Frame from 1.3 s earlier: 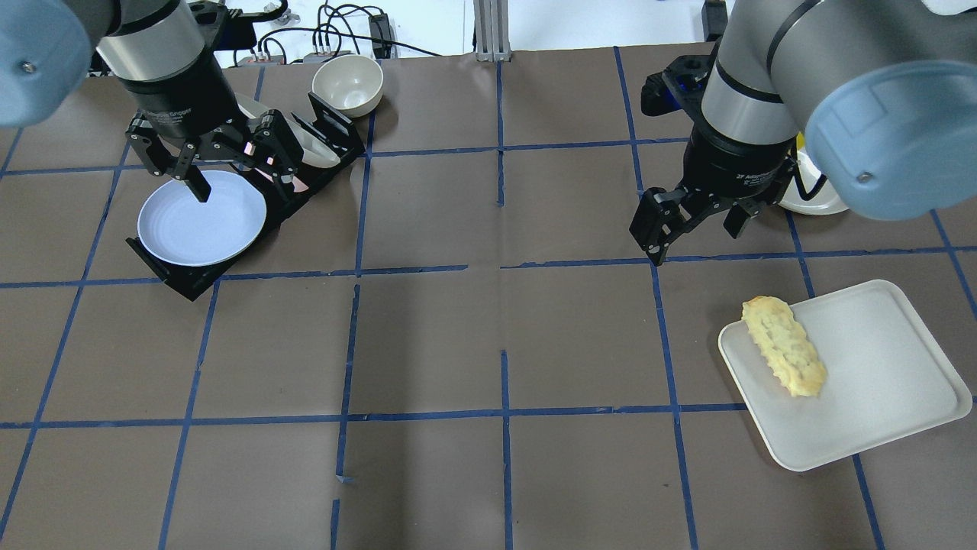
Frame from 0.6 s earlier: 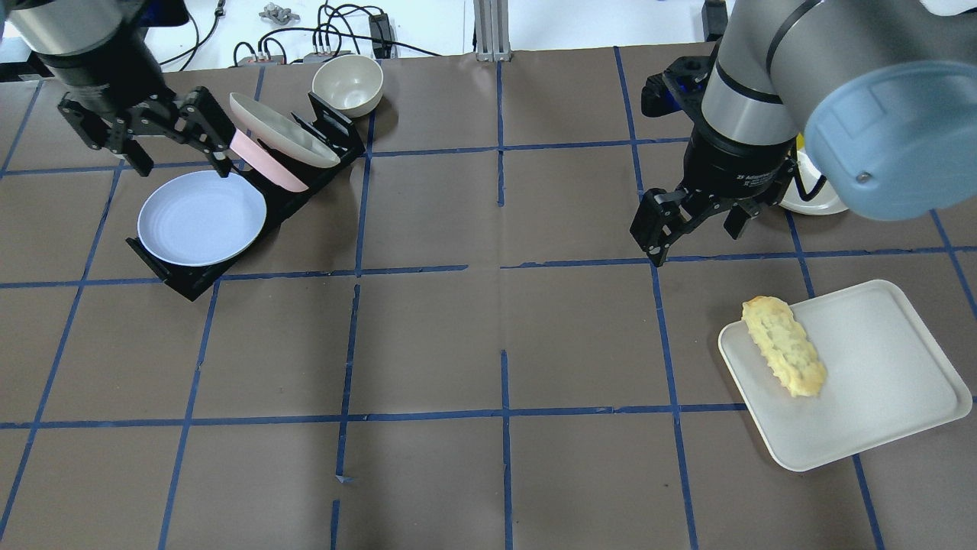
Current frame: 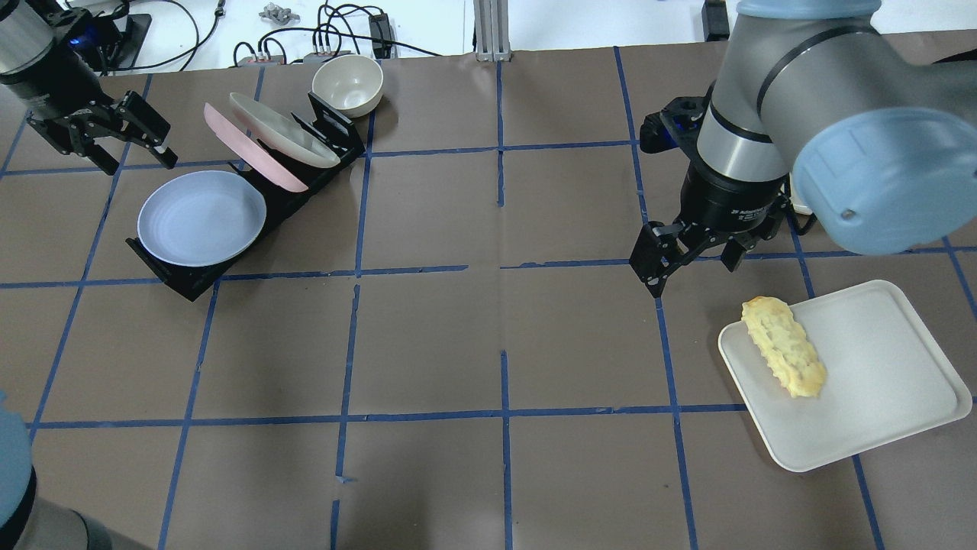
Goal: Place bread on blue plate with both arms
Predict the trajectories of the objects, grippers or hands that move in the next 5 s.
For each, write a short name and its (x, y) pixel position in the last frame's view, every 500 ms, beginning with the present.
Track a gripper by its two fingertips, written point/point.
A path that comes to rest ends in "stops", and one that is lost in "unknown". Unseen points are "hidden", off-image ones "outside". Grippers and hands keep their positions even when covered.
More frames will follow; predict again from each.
blue plate: (201, 217) (201, 217) (201, 217) (207, 218) (206, 212) (209, 217) (263, 246) (357, 259) (417, 266) (460, 274) (488, 276)
long yellow bread: (785, 345) (785, 345) (785, 345) (785, 345) (782, 345) (794, 337) (803, 315) (784, 293) (757, 287) (730, 288) (680, 286)
robot's left gripper: (118, 168)/(174, 163) (103, 167)/(147, 163) (137, 193)/(172, 184) (165, 218)/(188, 210) (168, 201)/(172, 199) (160, 198)/(164, 197) (209, 229)/(214, 228) (310, 244)/(316, 243) (379, 254)/(384, 253) (416, 270)/(421, 269) (439, 266)/(444, 265)
robot's right gripper: (655, 288)/(725, 265) (687, 286)/(747, 256) (785, 315)/(832, 286) (774, 363)/(818, 335) (764, 368)/(806, 341) (781, 361)/(805, 350) (804, 330)/(814, 327) (784, 306)/(793, 303) (745, 304)/(755, 302) (731, 308)/(741, 305) (677, 302)/(686, 299)

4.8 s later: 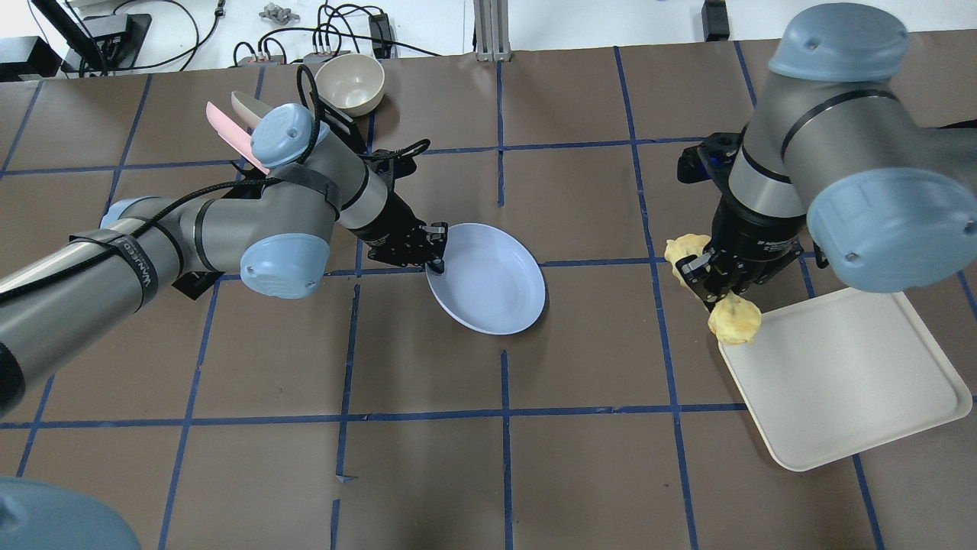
long yellow bread: (713, 289) (638, 278) (567, 264) (510, 256) (473, 254) stops
robot's left gripper: (436, 269)/(441, 268) (430, 251)/(444, 248) (351, 230)/(407, 221) (269, 216)/(339, 213) (221, 219)/(296, 217) stops
robot's right gripper: (711, 306)/(722, 304) (613, 293)/(622, 290) (534, 267)/(542, 265) (484, 251)/(492, 248) (467, 249)/(508, 234) (491, 222)/(542, 207) (558, 194)/(617, 183) (636, 182)/(706, 172) (646, 185)/(719, 176) (646, 195)/(719, 185) (629, 200)/(700, 189)

